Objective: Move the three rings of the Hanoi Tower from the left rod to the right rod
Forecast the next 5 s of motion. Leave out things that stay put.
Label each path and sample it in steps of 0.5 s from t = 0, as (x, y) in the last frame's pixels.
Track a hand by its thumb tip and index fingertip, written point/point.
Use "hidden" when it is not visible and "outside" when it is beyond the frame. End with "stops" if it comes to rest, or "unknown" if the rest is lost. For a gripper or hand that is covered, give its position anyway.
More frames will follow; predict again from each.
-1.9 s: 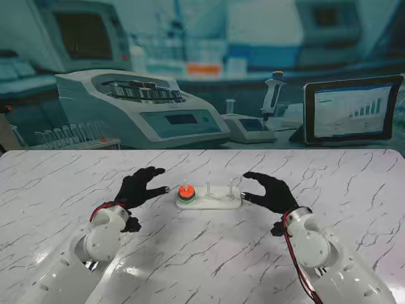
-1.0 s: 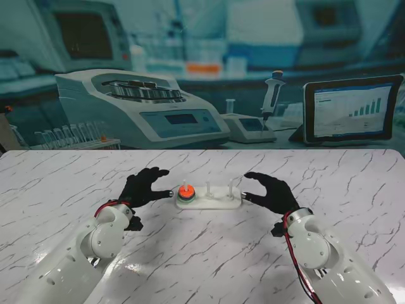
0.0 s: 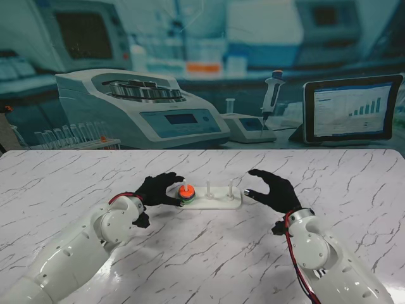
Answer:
orange ring: (186, 191) (186, 191) (186, 189) (186, 186) (184, 177) (188, 171) (204, 172) (219, 174) (226, 177) (229, 179) (230, 180)
left hand: (183, 203)/(184, 179) (185, 202)/(187, 181) (186, 200)/(189, 181) (186, 196)/(188, 178) (183, 188)/(188, 170) (187, 181)/(192, 163) (202, 182)/(209, 164) (216, 185)/(224, 167) (223, 186)/(232, 170) (225, 188)/(234, 172) (226, 190)/(235, 173)
right hand: (245, 193)/(249, 172) (245, 193)/(249, 172) (246, 193)/(249, 172) (246, 193)/(249, 172) (246, 193)/(249, 172) (247, 192)/(250, 172) (250, 188)/(254, 168) (254, 184)/(258, 164) (256, 182)/(261, 162) stops

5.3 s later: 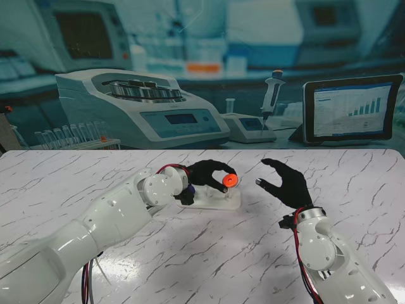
orange ring: (230, 181) (229, 187) (228, 193) (228, 198) stops
left hand: (226, 190)/(235, 174) (225, 195)/(234, 174) (222, 192)/(234, 169) (219, 179)/(232, 161) (216, 179)/(223, 157) (201, 188)/(206, 167) (186, 197)/(188, 176) (181, 201)/(184, 179) (183, 200)/(188, 180) stops

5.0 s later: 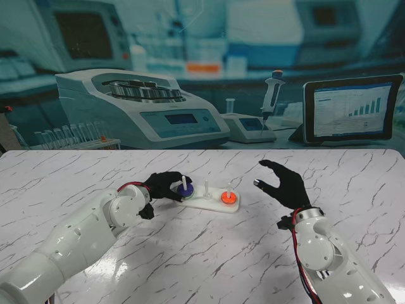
purple ring: (185, 190) (185, 189) (184, 184) (184, 179) (190, 176) (199, 176) (205, 179) (206, 181) (206, 181) (205, 181) (204, 184)
left hand: (183, 199)/(191, 181) (183, 198)/(191, 180) (181, 195)/(189, 176) (182, 190)/(190, 171) (187, 186)/(196, 167) (196, 186)/(206, 167) (202, 189)/(212, 171) (204, 191)/(213, 172) (204, 191)/(213, 173) (203, 191)/(212, 173) (201, 194)/(210, 175)

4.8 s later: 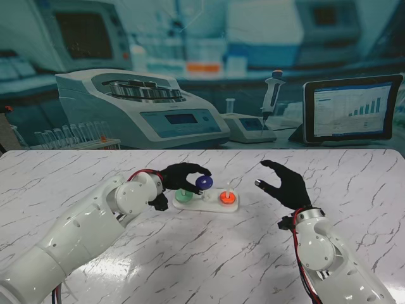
purple ring: (204, 182) (204, 187) (204, 198) stops
left hand: (201, 193)/(210, 175) (201, 198)/(209, 176) (197, 189)/(208, 167) (194, 185)/(204, 162) (188, 182)/(195, 157) (182, 179)/(183, 154) (180, 178)/(177, 154) (180, 179)/(175, 156) (180, 182)/(175, 158) stops
right hand: (256, 182)/(261, 162) (256, 182)/(261, 162) (256, 182)/(261, 162) (256, 182)/(260, 163) (252, 185)/(255, 167) (243, 195)/(244, 175) (238, 204)/(234, 181) (237, 208)/(229, 183) (235, 212)/(222, 187) (232, 211)/(220, 188) (230, 209)/(220, 192)

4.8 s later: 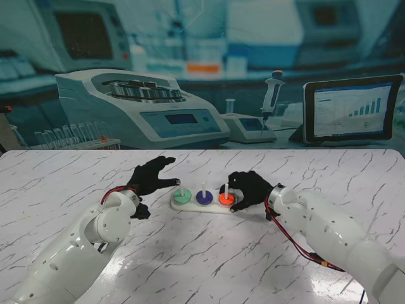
orange ring: (226, 199) (226, 199) (226, 199) (227, 198) (228, 194) (228, 187) (226, 183) (222, 179) (214, 177) (208, 179) (207, 182)
left hand: (179, 182)/(175, 159) (178, 182)/(174, 160) (178, 182)/(174, 160) (178, 182)/(174, 160) (178, 183)/(174, 161) (178, 183)/(174, 161) (178, 183)/(173, 161) (176, 182)/(171, 161) (174, 181)/(168, 160) stops
right hand: (231, 210)/(220, 191) (230, 208)/(221, 192) (229, 208)/(221, 192) (230, 206)/(222, 191) (233, 202)/(224, 186) (233, 196)/(223, 180) (232, 191)/(221, 175) (228, 187)/(216, 172) (220, 185)/(208, 170) (214, 187)/(202, 172) (213, 190)/(201, 175)

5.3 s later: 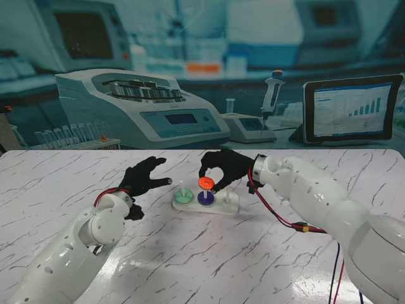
orange ring: (206, 183) (206, 183) (206, 184) (208, 187) (208, 197) stops
left hand: (171, 181)/(166, 160) (171, 181)/(166, 160) (171, 181)/(166, 160) (171, 181)/(166, 160) (171, 182)/(166, 161) (174, 183)/(169, 162) (180, 189)/(178, 168) (183, 196)/(183, 173) (182, 200)/(184, 177) (184, 204)/(187, 180) (185, 207)/(190, 184)
right hand: (213, 191)/(201, 176) (212, 191)/(200, 176) (213, 192)/(200, 178) (215, 193)/(202, 179) (216, 190)/(200, 177) (214, 177)/(202, 160) (228, 165)/(222, 144) (240, 175)/(237, 155) (242, 177)/(241, 157) stops

